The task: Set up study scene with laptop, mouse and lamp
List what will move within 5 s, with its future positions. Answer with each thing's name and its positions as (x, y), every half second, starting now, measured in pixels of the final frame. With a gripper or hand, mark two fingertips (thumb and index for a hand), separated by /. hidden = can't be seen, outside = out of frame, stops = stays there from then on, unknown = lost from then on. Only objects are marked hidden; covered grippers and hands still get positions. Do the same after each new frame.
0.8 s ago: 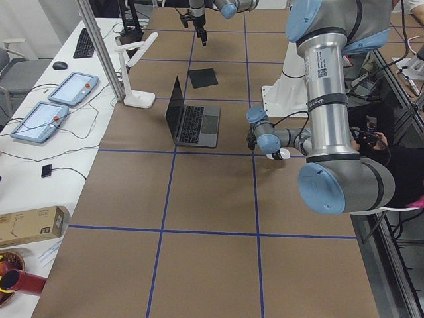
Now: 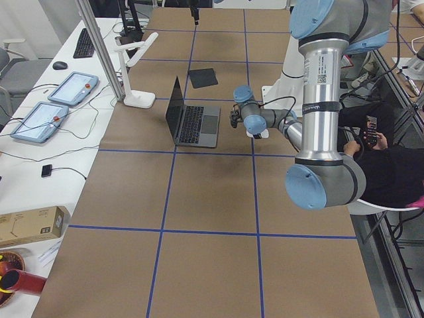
white computer mouse: (258, 133) (245, 116) (232, 98) (222, 85) (215, 75) (209, 70) (206, 72) (204, 75) (203, 79) stops
human hand on the left: (359, 146)/(358, 142) (359, 146)/(357, 142) (359, 146)/(357, 142) (359, 146)/(357, 142) (359, 146)/(357, 142) (359, 146)/(357, 142) (359, 146)/(357, 142) (359, 146)/(357, 142) (359, 146)/(357, 142) (363, 143)/(359, 137) (367, 139)/(361, 132)
robot's left gripper: (260, 138)/(259, 128) (244, 115)/(244, 106) (232, 103)/(234, 94) (223, 87)/(225, 80) (216, 78)/(218, 71) (210, 75)/(211, 68) (206, 73)/(207, 66) (204, 71)/(205, 64) (204, 71)/(206, 63) (206, 68)/(208, 58) (205, 80)/(209, 70)
robot's right gripper: (198, 25)/(195, 17) (200, 21)/(197, 14) (201, 18)/(199, 11) (201, 11)/(199, 4) (203, 9)/(202, 3) (204, 9)/(203, 3) (205, 9)/(204, 3) (206, 9)/(205, 3) (205, 9)/(204, 3) (203, 8)/(202, 2) (202, 7)/(202, 1)

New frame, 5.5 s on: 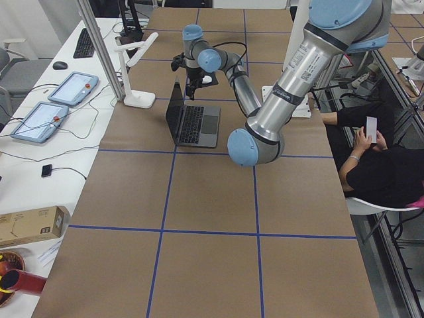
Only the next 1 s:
robot's left gripper: (193, 99)/(201, 88) (165, 151)/(177, 137) (163, 214)/(174, 193)

